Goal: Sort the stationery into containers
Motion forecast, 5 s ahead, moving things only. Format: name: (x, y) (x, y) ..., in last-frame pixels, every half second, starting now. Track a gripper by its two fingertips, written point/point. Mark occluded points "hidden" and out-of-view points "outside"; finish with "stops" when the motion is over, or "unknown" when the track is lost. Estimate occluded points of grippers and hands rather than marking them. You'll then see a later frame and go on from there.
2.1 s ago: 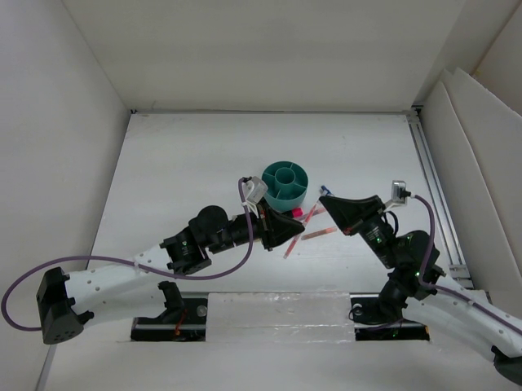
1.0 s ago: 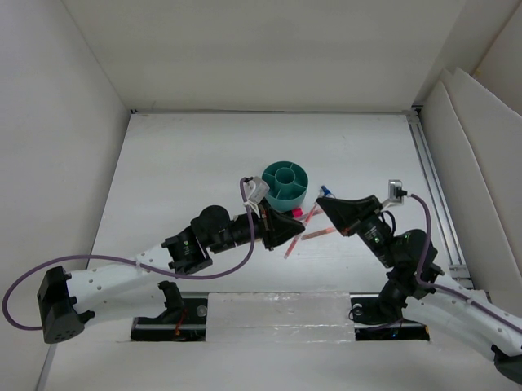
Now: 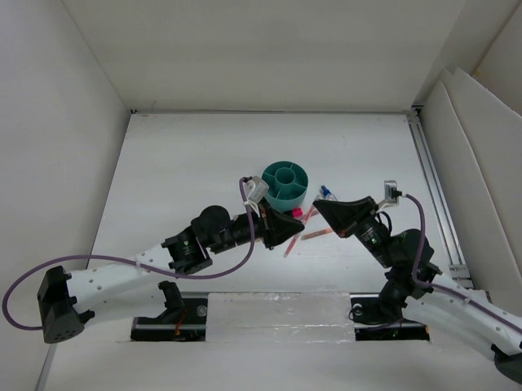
robot's right gripper: (314, 201)/(314, 201) (312, 202)/(312, 201) (312, 202)/(312, 201) (308, 201)/(309, 201) stops

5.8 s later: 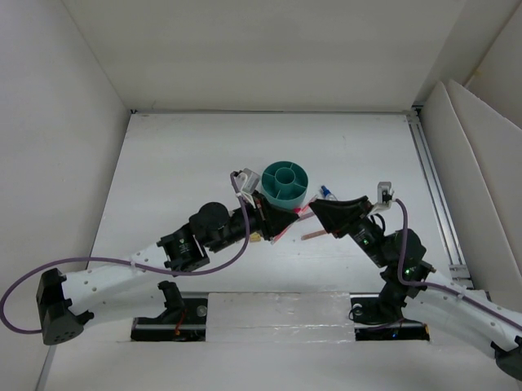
thin pink-red pen: (295, 219) (295, 218) (295, 217) (295, 215) (294, 214) (295, 212) (297, 211) (300, 206) (304, 198) (302, 185) (283, 170)
robot's left gripper: (296, 213)/(297, 213) (296, 212)/(297, 213) (297, 211)/(298, 211) (296, 209)/(297, 209) (295, 207)/(296, 207) (295, 204)/(295, 205) (297, 204)/(298, 204) (300, 206)/(301, 206) (300, 206)/(301, 206) (283, 211)/(295, 216) (248, 222)/(275, 229)
robot's right gripper: (309, 203)/(312, 200) (310, 203)/(311, 202) (308, 204)/(308, 204) (316, 205)/(320, 201) (310, 212)/(312, 208) (314, 213)/(316, 208) (305, 209)/(308, 205) (302, 203)/(304, 200) (301, 200)/(302, 199) (301, 172)/(303, 172) (278, 159)/(280, 159)

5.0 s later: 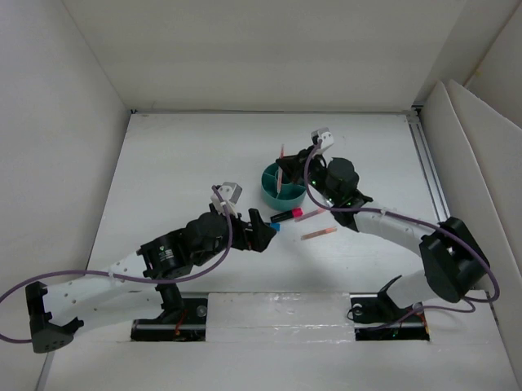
thin pink-red pen: (281, 169) (286, 153) (286, 160) (287, 169) (283, 174) (287, 174) stops
pale purple-pink highlighter: (312, 214) (312, 214) (312, 214) (312, 215) (315, 220) (318, 225) stops
robot's left gripper: (247, 223)/(274, 229) (247, 224)/(274, 230) (250, 223)/(277, 230) (251, 223)/(278, 231) (250, 223)/(277, 231) (250, 223)/(277, 230) (239, 219)/(268, 223) (213, 209)/(246, 210) (208, 210)/(240, 211) (211, 211)/(243, 213) (212, 211)/(243, 214)
robot's right gripper: (277, 159)/(279, 158) (283, 140)/(285, 139) (282, 153)/(284, 152) (283, 162)/(284, 161) (279, 169)/(284, 167) (277, 173)/(296, 166) (293, 162)/(316, 164) (318, 196)/(338, 213) (312, 203)/(328, 222) (315, 208)/(328, 226) (317, 210)/(329, 228)

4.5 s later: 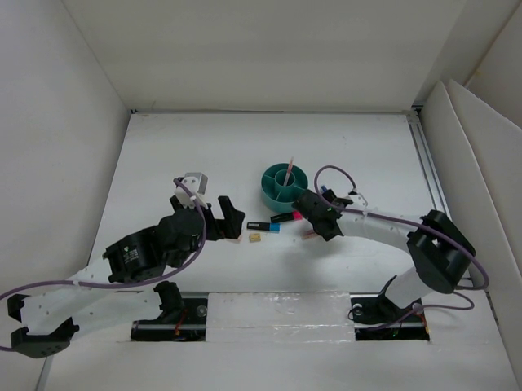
pale purple-pink highlighter: (319, 228) (319, 227) (318, 226) (316, 225) (315, 220) (314, 203) (313, 185) (294, 163) (286, 157) (280, 162) (278, 167)
orange highlighter: (319, 233) (321, 239) (327, 254) (333, 272) (335, 286) stops
robot's left gripper: (211, 211)/(243, 213) (212, 211)/(243, 214) (211, 211)/(243, 214) (207, 211)/(238, 213) (204, 210)/(233, 212) (205, 210)/(235, 213) (203, 209)/(233, 211) (205, 210)/(236, 211) (208, 209)/(239, 213) (212, 210)/(242, 216) (212, 210)/(241, 218)
robot's right gripper: (315, 208)/(328, 226) (317, 210)/(329, 228) (320, 212)/(332, 229) (323, 216)/(327, 223) (320, 218)/(322, 221) (322, 214)/(324, 217) (320, 177)/(323, 179) (293, 154)/(296, 153) (284, 146)/(287, 144) (276, 155)/(278, 153) (275, 160)/(278, 158)

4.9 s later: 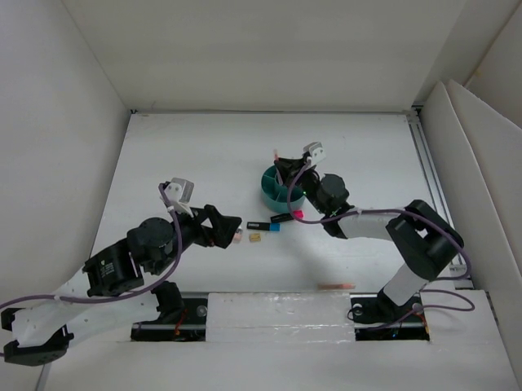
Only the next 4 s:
pale purple-pink highlighter: (278, 167) (279, 167) (281, 171) (285, 176) stops
robot's left gripper: (212, 210)/(241, 218) (213, 211)/(242, 220) (214, 210)/(242, 220) (215, 211)/(242, 221) (215, 210)/(243, 221) (284, 235)/(309, 253) (324, 261)/(342, 288) (324, 265)/(339, 292) (328, 271)/(338, 288)
robot's right gripper: (275, 160)/(277, 158) (276, 160)/(279, 159) (277, 161)/(280, 160) (271, 172)/(283, 166) (283, 168)/(310, 158) (403, 148)/(419, 165) (419, 176)/(434, 188) (413, 185)/(429, 194) (414, 187)/(429, 196)

